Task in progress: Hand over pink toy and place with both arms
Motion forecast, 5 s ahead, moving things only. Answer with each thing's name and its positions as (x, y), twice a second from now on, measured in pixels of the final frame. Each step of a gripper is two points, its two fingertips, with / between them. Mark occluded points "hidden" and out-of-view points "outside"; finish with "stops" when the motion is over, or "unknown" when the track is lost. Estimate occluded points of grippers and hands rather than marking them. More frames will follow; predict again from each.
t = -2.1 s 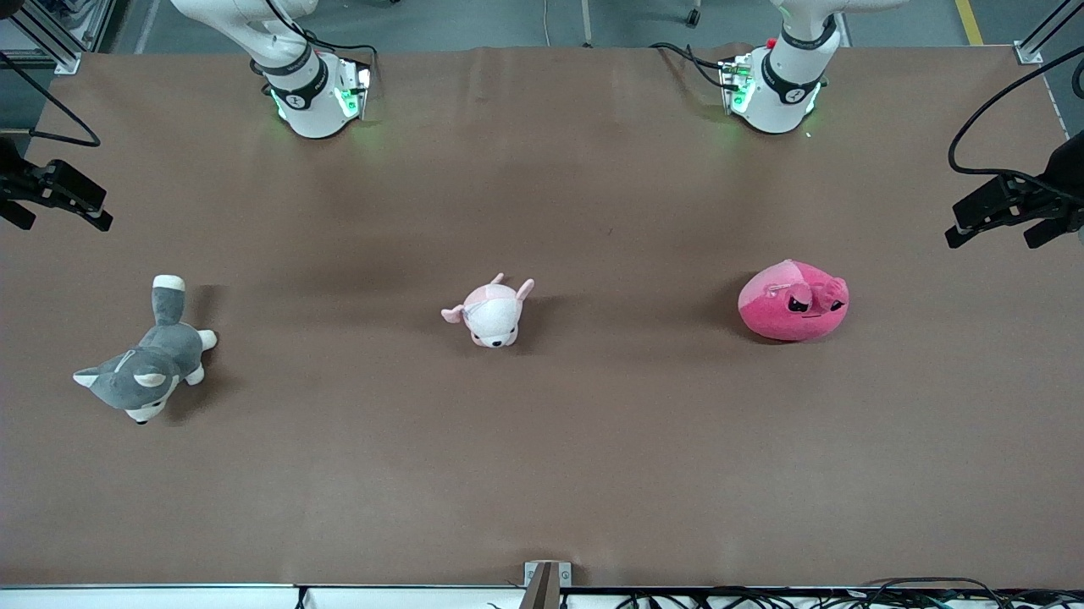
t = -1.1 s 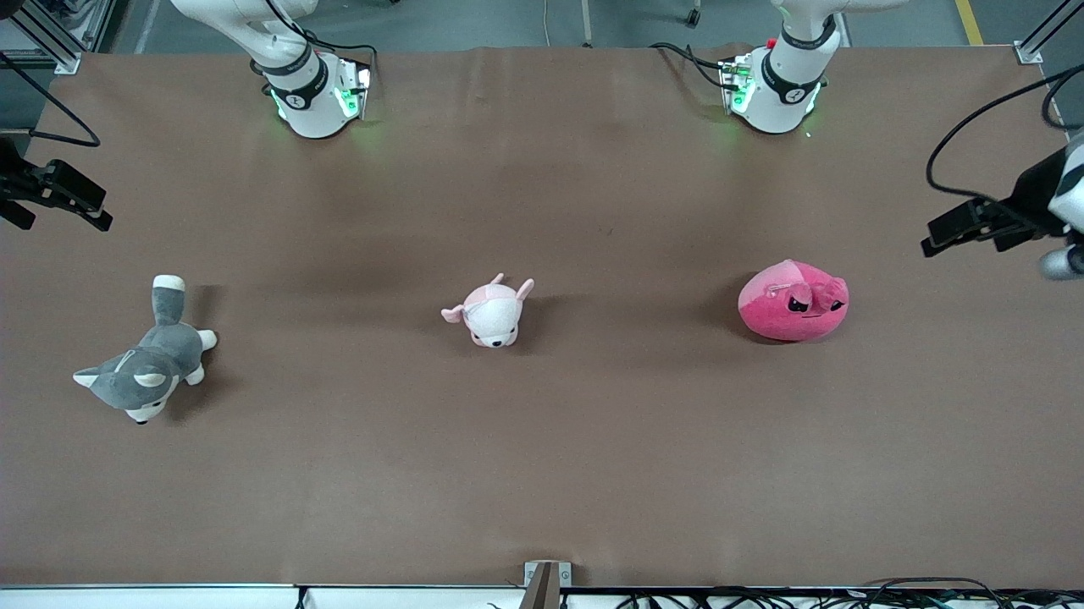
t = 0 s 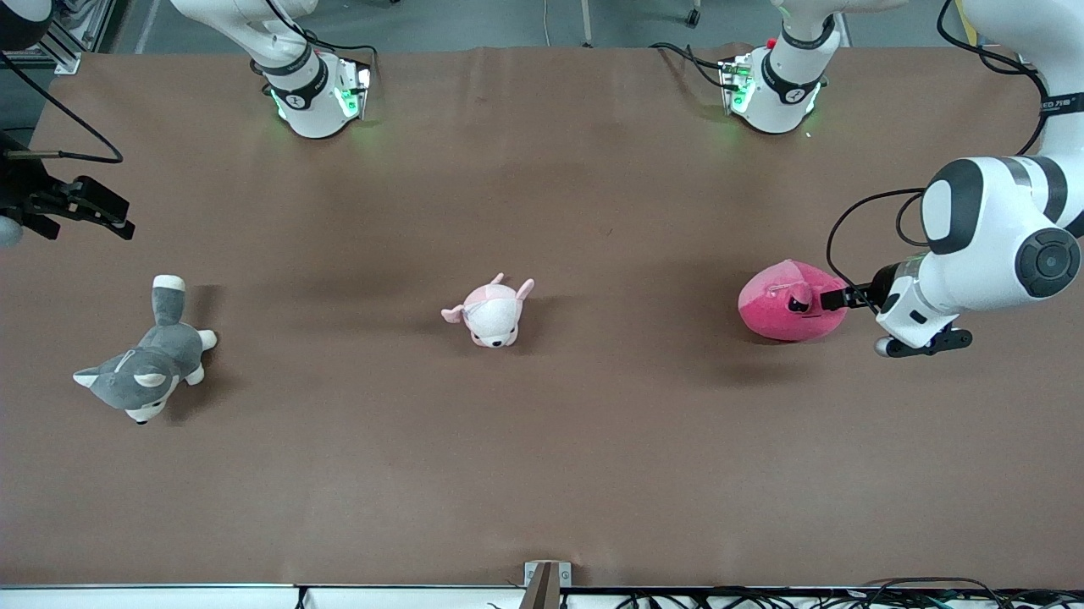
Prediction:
round bright pink plush toy: (793, 301) (795, 302) (798, 305) (720, 264) (603, 218) (495, 217) (497, 220) (498, 223) (500, 225) (502, 225) (488, 228)
robot's left gripper: (826, 302)/(874, 295) (832, 297)/(850, 294) (839, 296)/(844, 294) (761, 247)/(768, 246) (610, 198)/(617, 197) (505, 186)/(511, 185) stops
robot's right gripper: (59, 233)/(129, 233) (75, 235)/(142, 234) (184, 232)/(221, 225) (272, 219)/(300, 211) (294, 218)/(318, 210) (367, 204)/(394, 189) (422, 198)/(455, 180) (423, 204)/(457, 186) (441, 204)/(475, 186) (456, 211)/(471, 204) (460, 210)/(466, 207)

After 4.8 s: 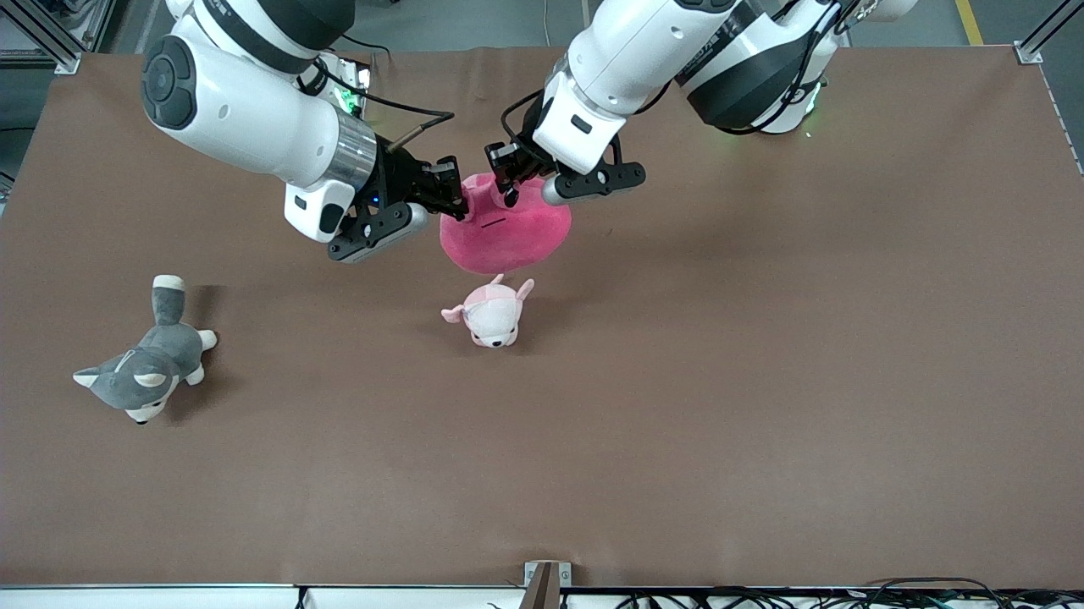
round bright pink plush toy: (503, 225) (459, 234) (334, 280) (345, 311) (303, 333) (324, 335) (330, 335) (324, 339) stops
robot's left gripper: (500, 187)/(506, 186) (492, 193)/(531, 189) (571, 204)/(635, 205) (762, 167)/(832, 163) (882, 184)/(953, 183) (948, 200)/(1020, 201) (947, 200)/(1021, 202) (958, 221)/(1031, 221) stops
robot's right gripper: (460, 210)/(466, 207) (451, 207)/(457, 204) (313, 257)/(319, 256) (293, 303)/(297, 302) (277, 327)/(281, 326) (294, 331)/(298, 331) (295, 332)/(298, 332) (275, 342)/(288, 342) (158, 318)/(201, 317) (48, 275)/(113, 273) (20, 271)/(95, 269)

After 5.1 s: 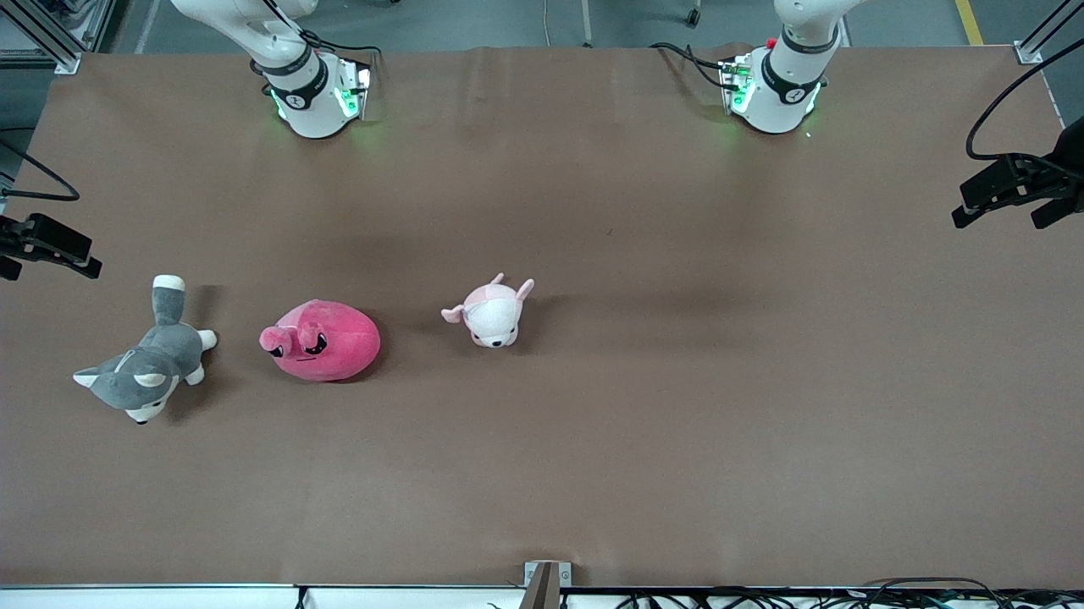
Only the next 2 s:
robot's right gripper: (20, 272)/(95, 271) (29, 263)/(102, 261) (41, 249)/(112, 248) stops

